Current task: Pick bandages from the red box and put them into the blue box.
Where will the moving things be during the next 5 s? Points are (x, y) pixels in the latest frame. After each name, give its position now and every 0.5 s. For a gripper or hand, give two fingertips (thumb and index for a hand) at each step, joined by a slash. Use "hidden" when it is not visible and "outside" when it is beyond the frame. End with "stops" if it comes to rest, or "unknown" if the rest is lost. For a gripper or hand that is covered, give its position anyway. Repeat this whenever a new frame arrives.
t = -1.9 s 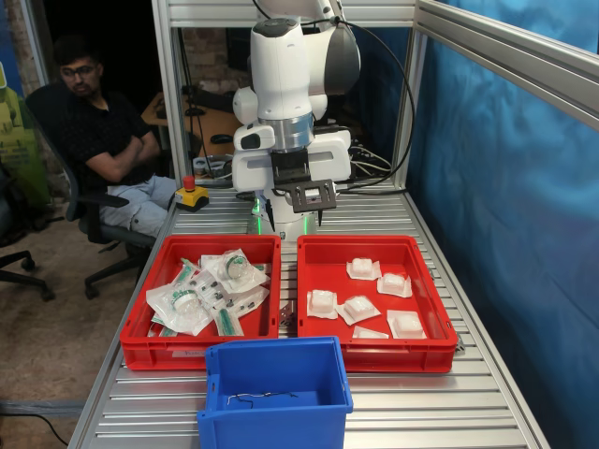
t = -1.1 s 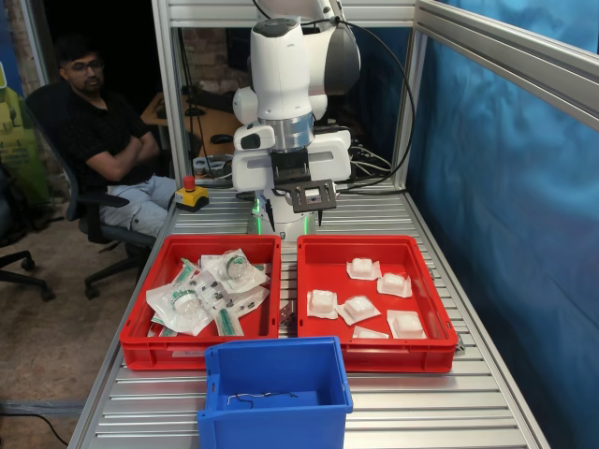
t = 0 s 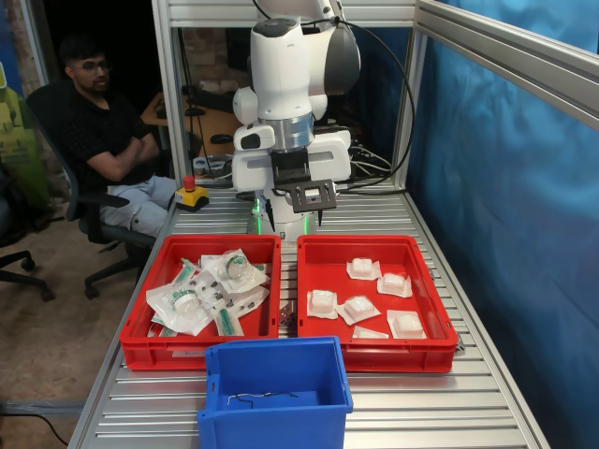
gripper: (273, 222)/(317, 217) (273, 222)/(317, 217) (283, 221)/(327, 216) (315, 225)/(357, 218) (324, 245)/(364, 237) (324, 270)/(363, 263) (326, 272)/(365, 265) (324, 280)/(362, 273) (324, 289)/(362, 283) (329, 294)/(368, 287) (331, 308)/(371, 302)

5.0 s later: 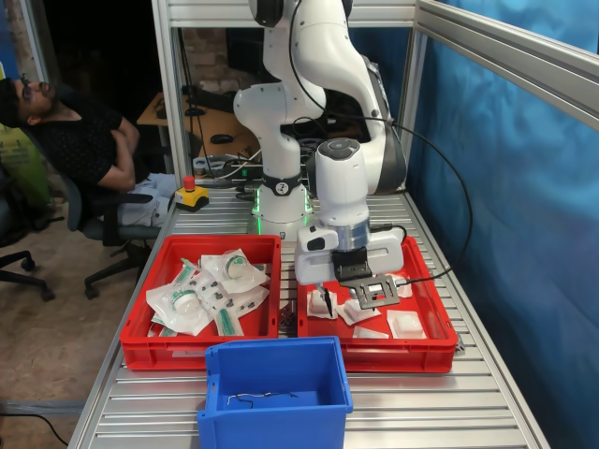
gripper: (331, 308)/(371, 302) (332, 321)/(372, 315) (334, 326)/(374, 320) (335, 330)/(374, 325) (345, 332)/(383, 326) (352, 331)/(389, 324) (344, 333)/(382, 327) stops

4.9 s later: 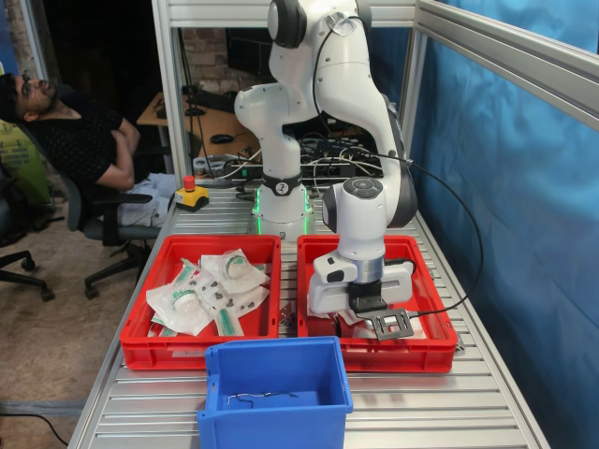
white wrapped bandage: (370, 338) (370, 338) (370, 338) (370, 338) (370, 338) (372, 339) (376, 340) (374, 336) (372, 331) (366, 300) (316, 278)
gripper: (341, 335)/(378, 330) (341, 335)/(378, 330) (341, 338)/(379, 332) (344, 346)/(382, 340) (346, 348)/(384, 342) (360, 346)/(383, 342) (370, 345)/(379, 343) (373, 344)/(376, 343) (371, 335)/(374, 334) (367, 292)/(371, 292) (316, 268)/(320, 268)

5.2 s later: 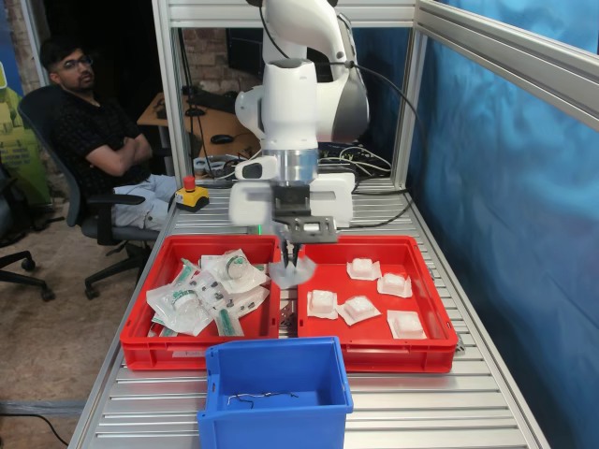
white wrapped bandage: (292, 271) (247, 279) (252, 326) (257, 338) (262, 351) (262, 372) (255, 405) stops
gripper: (288, 263)/(292, 263) (242, 270)/(247, 270) (248, 316)/(253, 316) (256, 343)/(261, 344) (260, 346)/(265, 347) (261, 349)/(266, 350) (251, 347)/(276, 351) (250, 338)/(293, 343) (267, 287)/(316, 288) (271, 253)/(318, 250) (270, 252)/(316, 250)

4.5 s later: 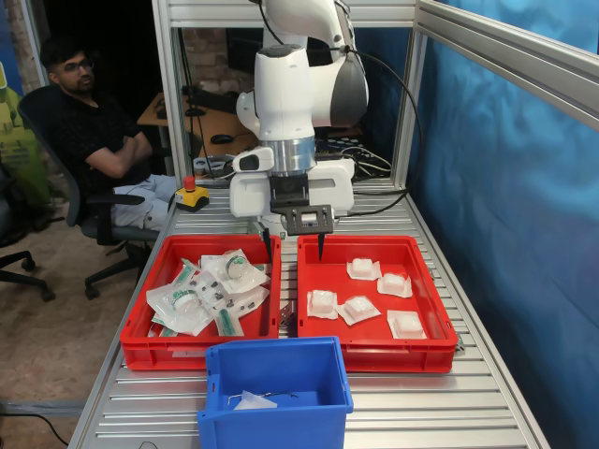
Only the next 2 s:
human hand on the left: outside outside (144, 140)/(150, 140) (101, 192)/(95, 198) (93, 194)/(87, 200)

